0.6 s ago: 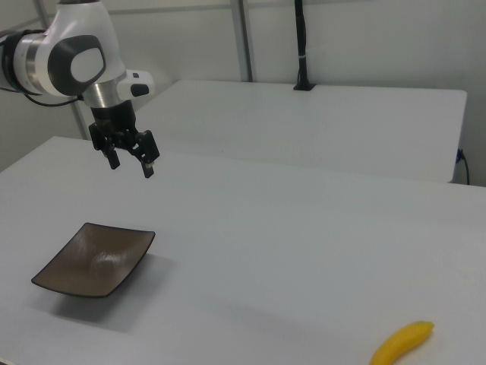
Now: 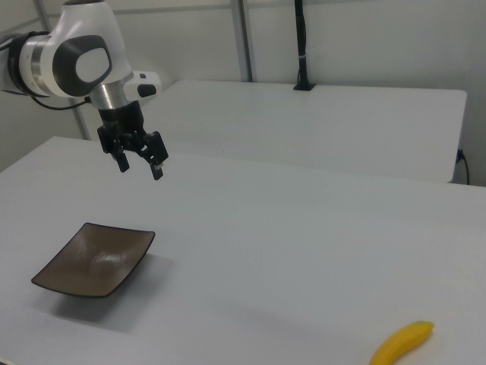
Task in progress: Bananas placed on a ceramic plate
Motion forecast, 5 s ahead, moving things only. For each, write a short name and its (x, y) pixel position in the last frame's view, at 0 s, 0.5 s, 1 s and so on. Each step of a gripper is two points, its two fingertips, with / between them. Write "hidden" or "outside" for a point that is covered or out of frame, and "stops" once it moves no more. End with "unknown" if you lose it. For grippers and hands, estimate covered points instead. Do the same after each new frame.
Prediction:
yellow banana: (395, 353) (395, 353) (395, 353) (395, 353) (395, 353) (395, 353) (395, 353) (394, 351) (391, 346) (372, 331) (325, 297)
gripper: (158, 178)/(127, 171) (166, 177)/(134, 172) (210, 185)/(175, 182) (268, 201)/(229, 197) (331, 242)/(287, 240) (387, 295)/(338, 292) (410, 346)/(360, 340) outside/(355, 360) outside (377, 347)/(361, 343) (324, 308)/(309, 304)

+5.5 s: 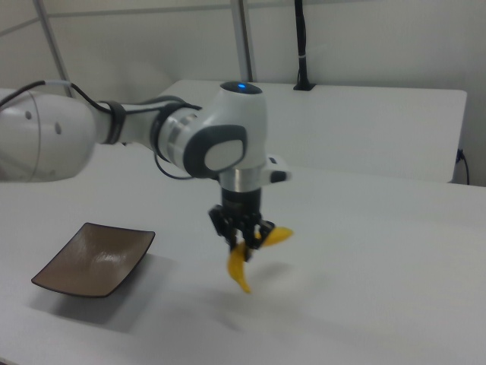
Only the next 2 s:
yellow banana: (252, 252) (189, 235) (137, 226) (119, 240) (101, 254)
gripper: (247, 260)/(235, 255) (178, 230)/(166, 226) (128, 230)/(116, 227) (115, 230)/(87, 224) (127, 211)/(92, 205)

